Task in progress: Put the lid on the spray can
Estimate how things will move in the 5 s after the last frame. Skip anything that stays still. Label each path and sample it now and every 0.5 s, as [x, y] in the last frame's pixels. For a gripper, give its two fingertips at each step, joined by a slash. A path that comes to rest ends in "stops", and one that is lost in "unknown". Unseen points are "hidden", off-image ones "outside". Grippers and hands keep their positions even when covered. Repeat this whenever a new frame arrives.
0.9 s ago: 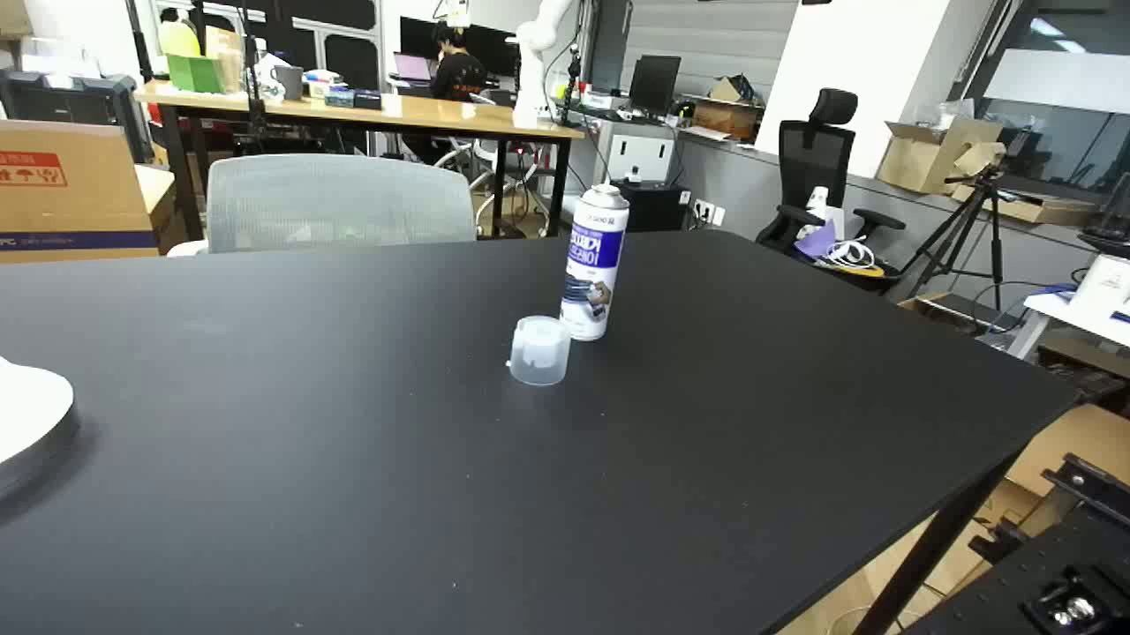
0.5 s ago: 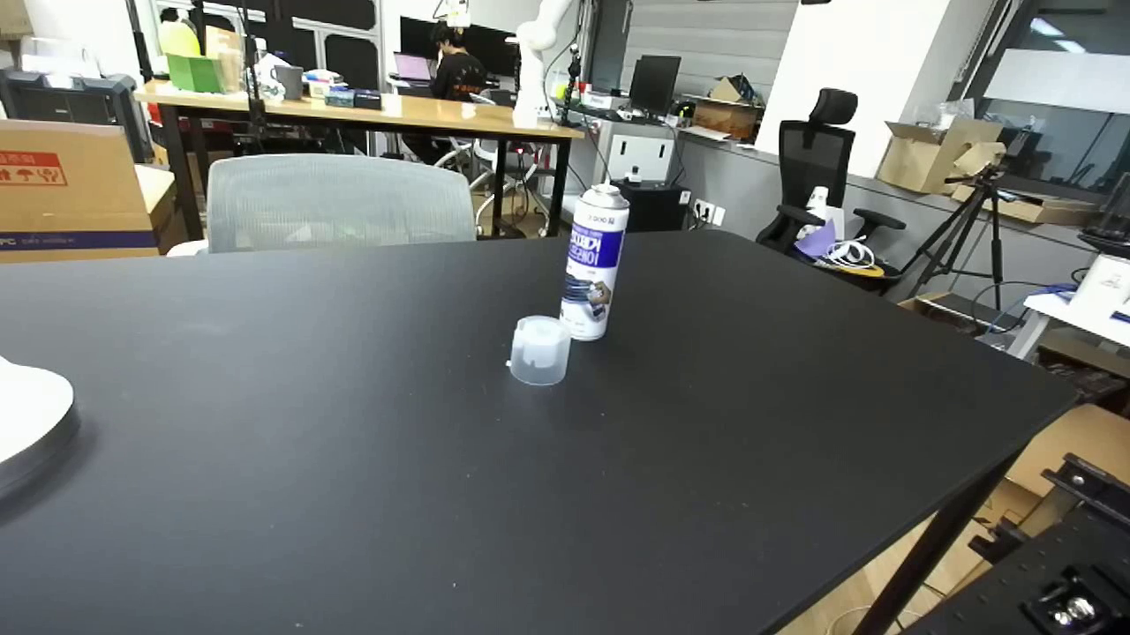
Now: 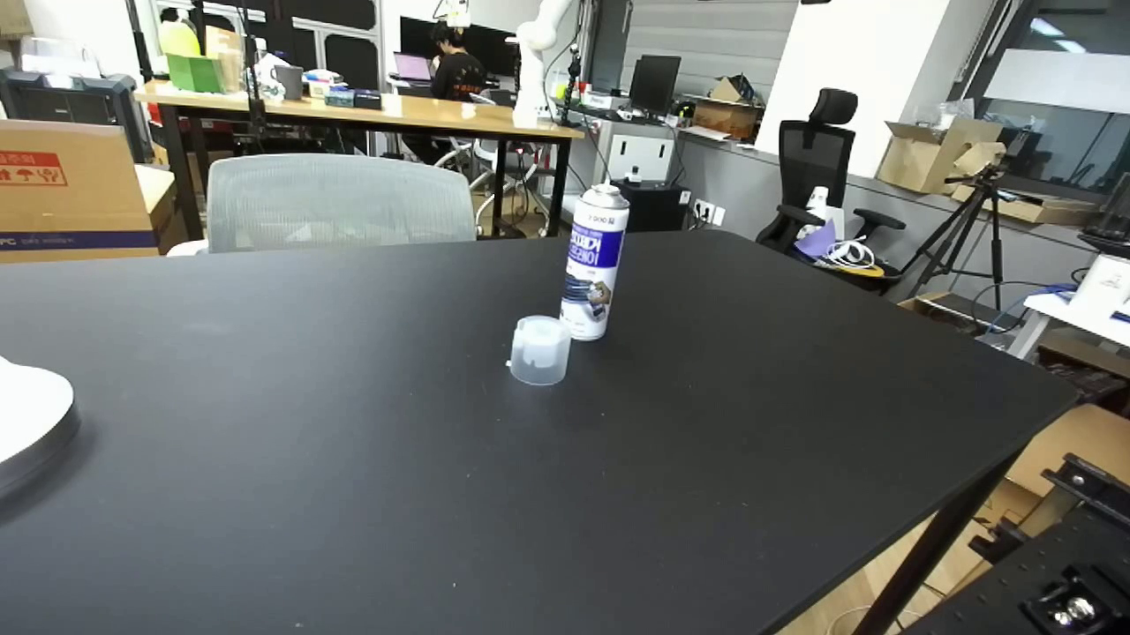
translucent plastic lid: [539, 351] [539, 351] [539, 351] [539, 351] [539, 351] [539, 351] [539, 351] [539, 351] [539, 351] [542, 345] [542, 300]
gripper: outside [793, 11]/[700, 8] [671, 82]/[583, 79] [627, 187]/[542, 189] [604, 255]/[521, 262] [606, 269]/[525, 278] [612, 322]/[533, 332] [591, 328]/[511, 329] [588, 328]/[509, 330] [575, 334]/[522, 337] [564, 297]/[510, 298]

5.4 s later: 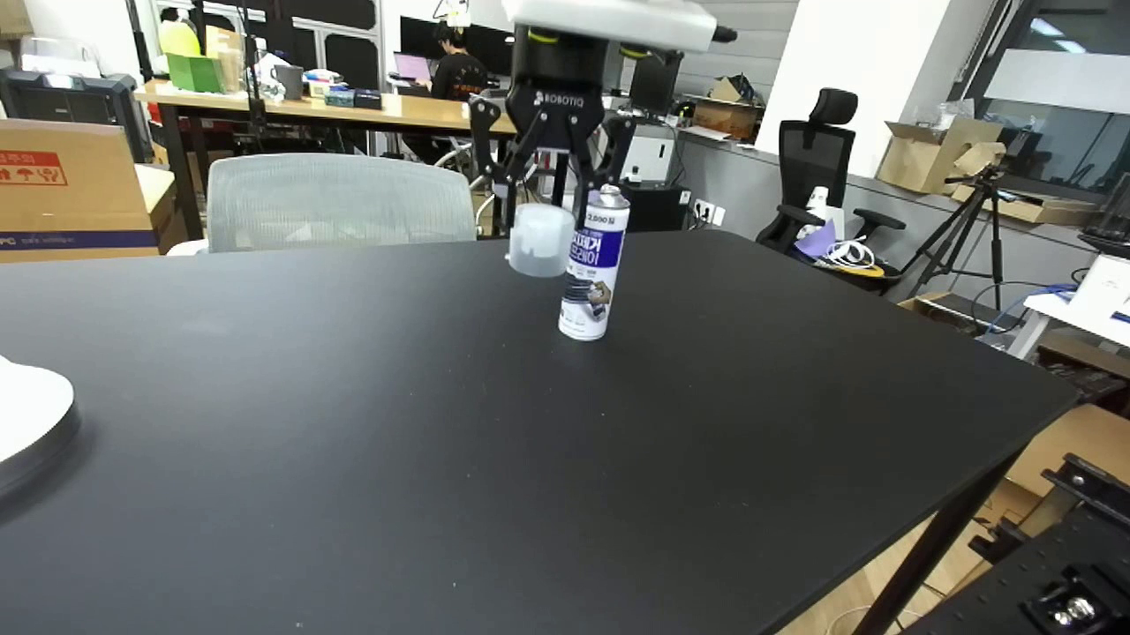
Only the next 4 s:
translucent plastic lid: [540, 240] [608, 147] [619, 132] [609, 137] [602, 146] [610, 157] [610, 169] [609, 177] [607, 180]
gripper: [572, 226]/[512, 224] [642, 131]/[578, 124] [654, 117]/[594, 110] [633, 126]/[576, 120] [632, 136]/[576, 130] [639, 146]/[585, 141] [640, 158]/[585, 154] [641, 164]/[584, 160] [655, 159]/[576, 153]

